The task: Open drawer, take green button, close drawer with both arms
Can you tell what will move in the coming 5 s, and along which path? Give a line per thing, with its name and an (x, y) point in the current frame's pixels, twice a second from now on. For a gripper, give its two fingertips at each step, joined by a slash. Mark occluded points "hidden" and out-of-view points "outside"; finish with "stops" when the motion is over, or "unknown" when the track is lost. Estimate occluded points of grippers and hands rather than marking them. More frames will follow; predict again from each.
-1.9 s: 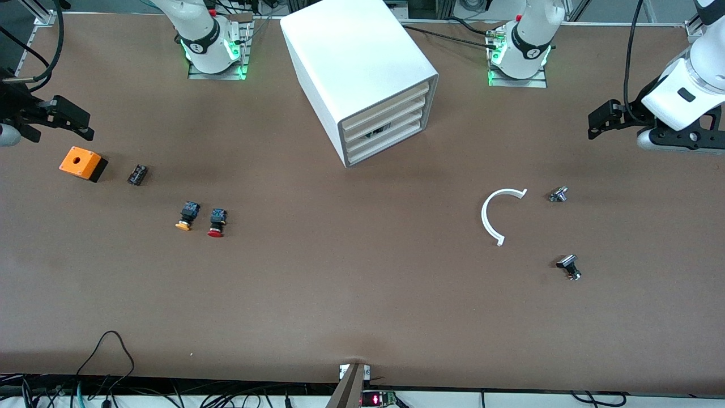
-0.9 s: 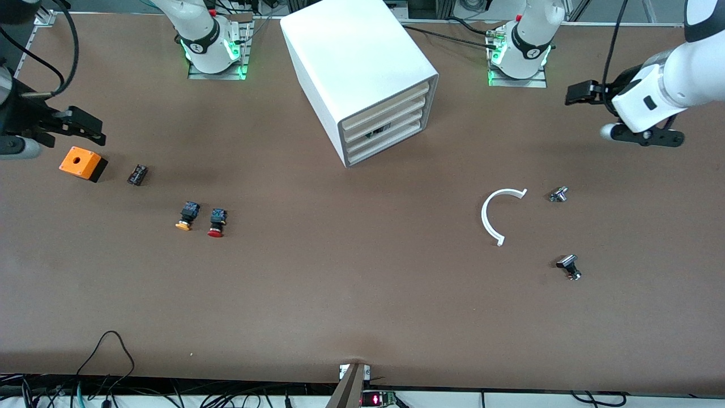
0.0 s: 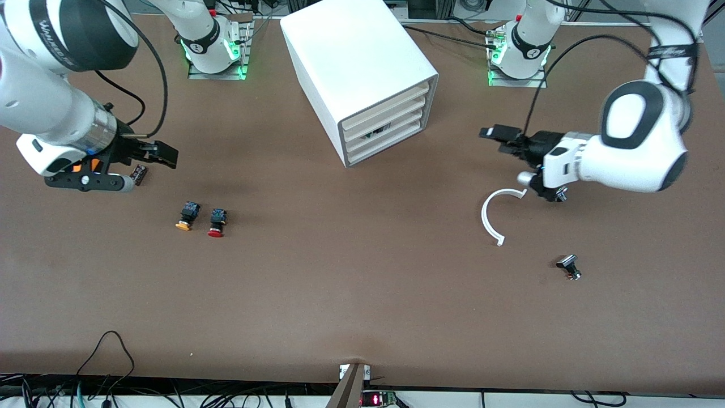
green push button: (378, 131) (378, 131) (378, 131) (378, 131) (378, 131) (378, 131) (378, 131) (378, 131) (379, 132) (379, 133) (387, 145)
robot's left gripper: (482, 132)/(499, 146) (440, 143)/(449, 162) (413, 140)/(417, 161) (413, 135)/(416, 155) (414, 130)/(416, 150) (413, 126)/(414, 145) (416, 125)/(414, 140) (409, 123)/(407, 133) (399, 119)/(397, 128) (397, 121)/(397, 124) (404, 136)/(403, 138)
robot's right gripper: (130, 161)/(172, 164) (159, 170)/(198, 174) (178, 176)/(217, 181) (200, 176)/(238, 183) (236, 173)/(272, 183) (270, 174)/(303, 186) (287, 177)/(320, 189) (295, 189)/(328, 202) (309, 198)/(341, 212) (325, 201)/(356, 216) (328, 202)/(360, 217)

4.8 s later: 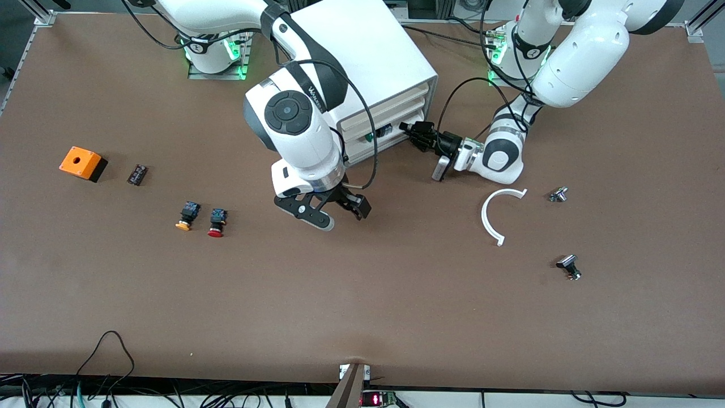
green push button: (379, 134) (400, 163) (414, 181) (415, 185) (415, 186) (414, 186) (414, 187) (411, 188) (388, 203) (348, 224) (289, 244)
white drawer: (368, 113) (388, 139) (401, 156) stops
robot's left gripper: (399, 127)/(399, 129) (422, 159)/(422, 161) (436, 175)/(437, 178) (453, 178)/(458, 188) (497, 183)/(515, 192) (513, 187)/(540, 194) (515, 200)/(547, 205) (513, 215)/(544, 219) (516, 219)/(547, 222) (494, 213)/(520, 209) (464, 210)/(491, 198)
robot's right gripper: (327, 202)/(359, 217) (331, 200)/(362, 216) (366, 181)/(393, 201) (389, 176)/(410, 199) (403, 179)/(421, 201) (408, 176)/(426, 198) (413, 182)/(424, 194) (413, 183)/(419, 190) (395, 199)/(403, 207) (344, 220)/(355, 224) (284, 238)/(296, 238)

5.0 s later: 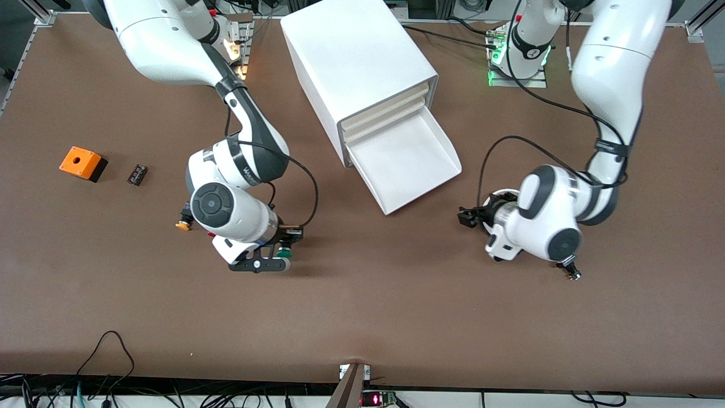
green push button: (284, 246) (252, 226) (242, 223) stops
white drawer: (403, 159) (403, 159) (403, 159) (399, 154) (388, 140) (379, 127) (372, 117) (369, 114) stops
robot's left gripper: (461, 209)/(489, 197) (430, 205)/(456, 191) (431, 204)/(456, 190) (428, 197)/(454, 183) (407, 178)/(433, 166) (400, 167)/(425, 156) (389, 154)/(414, 143) (383, 145)/(408, 134) (380, 141)/(405, 131) (397, 153)/(424, 142) (442, 167)/(476, 159)
robot's right gripper: (281, 239)/(293, 239) (247, 228)/(257, 227) (237, 218)/(247, 218) (226, 218)/(245, 218) (204, 228)/(236, 228) (138, 229)/(176, 228) (102, 187)/(144, 186) (82, 170)/(126, 170) (64, 152)/(109, 153) (70, 131)/(114, 135) (73, 120)/(117, 124)

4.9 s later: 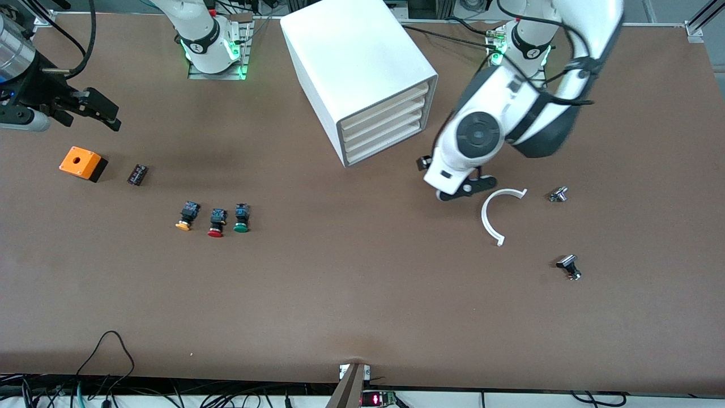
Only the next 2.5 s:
robot's left gripper: (428, 164)/(461, 154) (492, 160)/(533, 156) (533, 148)/(578, 152) (582, 170)/(627, 175) (593, 156)/(639, 160) (588, 150)/(634, 155)

